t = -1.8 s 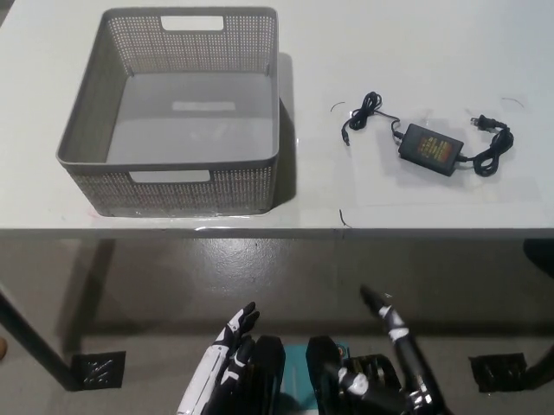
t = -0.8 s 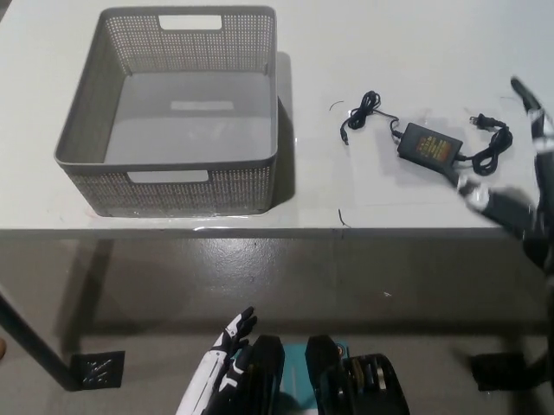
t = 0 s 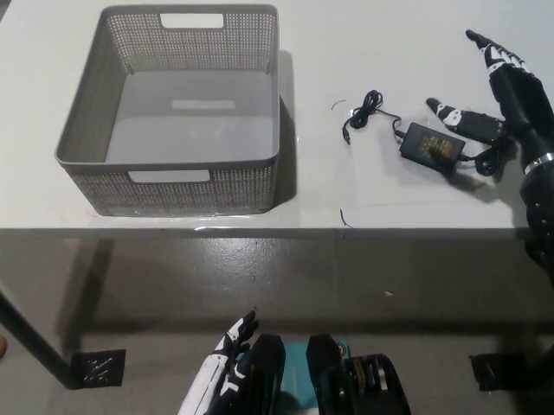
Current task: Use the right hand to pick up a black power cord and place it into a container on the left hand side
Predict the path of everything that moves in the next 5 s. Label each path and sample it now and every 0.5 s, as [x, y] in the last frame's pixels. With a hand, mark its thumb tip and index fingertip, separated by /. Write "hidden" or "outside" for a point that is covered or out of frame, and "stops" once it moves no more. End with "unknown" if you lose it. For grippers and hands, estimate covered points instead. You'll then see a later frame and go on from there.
black power adapter with cord: [431, 146] [431, 146] [431, 146] [431, 146] [431, 145] [430, 142] [436, 129] [452, 83] hidden hidden hidden
left robot hand: [250, 350]/[254, 312] [252, 349]/[256, 310] [255, 340]/[260, 301] [260, 332]/[264, 292] [265, 327]/[269, 288] [267, 325]/[270, 285] [267, 325]/[270, 286] [267, 325]/[270, 287] [267, 326]/[270, 287] [268, 329]/[273, 291] [271, 333]/[276, 296]
right robot hand: [428, 101]/[468, 33] [426, 143]/[459, 81] [429, 160]/[460, 108] [430, 157]/[460, 107] [424, 162]/[454, 115] [418, 164]/[440, 121] [428, 149]/[444, 104] [438, 100]/[458, 53] outside outside outside

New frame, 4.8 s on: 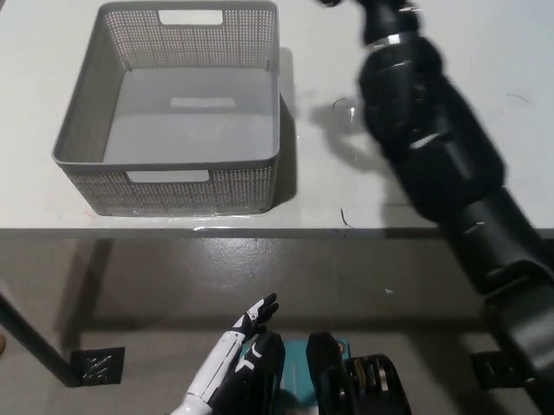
black power adapter with cord: hidden [156, 2] [171, 73] [164, 116] [173, 161] stops
left robot hand: [268, 332]/[274, 295] [276, 335]/[280, 297] [278, 335]/[283, 298] [283, 337]/[288, 298] [285, 337]/[290, 298] [285, 337]/[290, 298] [283, 337]/[289, 298] [279, 325]/[283, 287] [271, 309]/[275, 270] [267, 306]/[270, 268] [265, 312]/[268, 275]
right robot hand: outside [158, 3]/[166, 0] [169, 89]/[161, 35] [159, 126]/[153, 67] [155, 132]/[166, 56] [166, 51]/[205, 16] [237, 108]/[277, 2] [302, 258]/[336, 153] [323, 341]/[350, 263] [337, 350]/[364, 283] [345, 346]/[372, 280]

